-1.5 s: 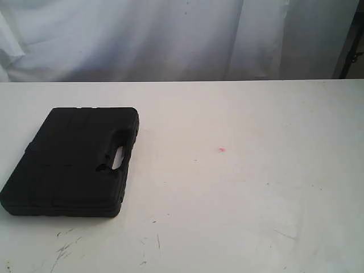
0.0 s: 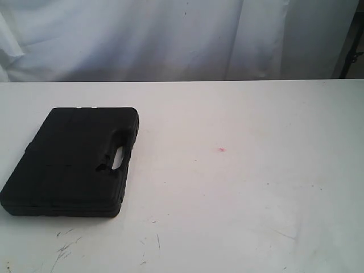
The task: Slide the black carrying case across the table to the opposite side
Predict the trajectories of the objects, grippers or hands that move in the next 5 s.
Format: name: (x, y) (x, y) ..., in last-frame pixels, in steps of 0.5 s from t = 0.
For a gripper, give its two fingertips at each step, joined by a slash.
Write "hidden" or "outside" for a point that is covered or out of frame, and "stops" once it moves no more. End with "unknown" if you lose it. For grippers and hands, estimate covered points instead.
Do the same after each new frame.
black carrying case: (75, 161) (75, 161) (75, 161) (75, 161) (75, 161) (75, 161) (75, 161) (75, 161) (76, 161) (84, 161) (111, 162)
robot's left gripper: outside outside outside (41, 89)/(41, 89) (89, 120)/(89, 120) (120, 136)/(120, 136) (123, 141)/(125, 141) (122, 153)/(141, 152) (120, 157)/(139, 157) (138, 157)/(145, 157) (166, 159)/(173, 158)

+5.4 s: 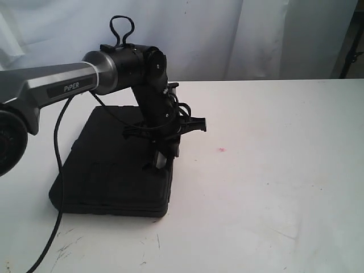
black carrying case: (119, 161) (126, 161) (138, 160) (152, 160) (161, 160) (166, 160) stops
robot's left gripper: (171, 155)/(178, 154) (179, 156)/(186, 156) (190, 156)/(197, 155) (204, 153)/(211, 152) (212, 152)/(218, 150) (216, 153)/(223, 152) (211, 155)/(234, 150) (210, 139)/(235, 135) (184, 106)/(184, 106) (146, 82)/(146, 82) (86, 96)/(86, 96)

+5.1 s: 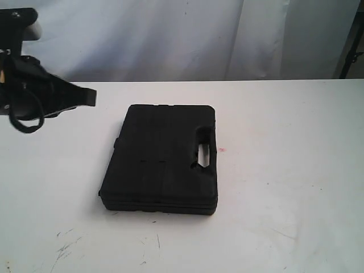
robot's left gripper: (76, 102)/(76, 102) (8, 97)/(8, 97) outside outside outside outside outside stops

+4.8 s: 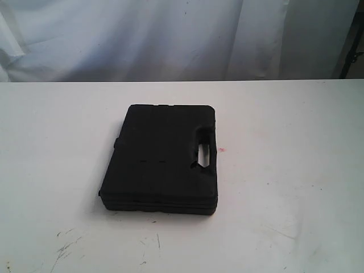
black carrying case: (164, 159) (164, 159) (164, 159) (164, 159) (164, 159) (164, 159) (164, 159) (164, 159) (164, 159) (165, 159) (183, 160)
robot's right gripper: outside outside outside outside (344, 131)/(344, 131) (271, 108)/(271, 108) (226, 125)/(226, 125) (207, 133)/(222, 133) (204, 145)/(220, 145) (209, 153)/(217, 153) (226, 154)/(234, 154)

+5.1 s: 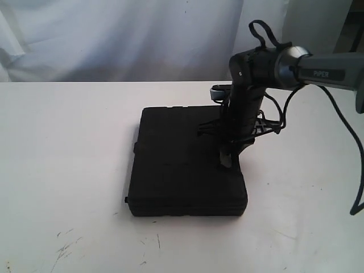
black carrying case: (187, 160) (206, 159) (226, 157) (250, 154) (270, 154) (279, 154) (281, 155) (278, 155) stops
robot's right gripper: (229, 154)/(237, 154) (247, 154)/(255, 154) (267, 153)/(275, 153) (289, 150)/(297, 150) (306, 149)/(314, 149) (319, 149)/(327, 148) (317, 151)/(325, 151) (313, 150)/(321, 150) (306, 132)/(326, 132) (312, 42)/(312, 42) outside

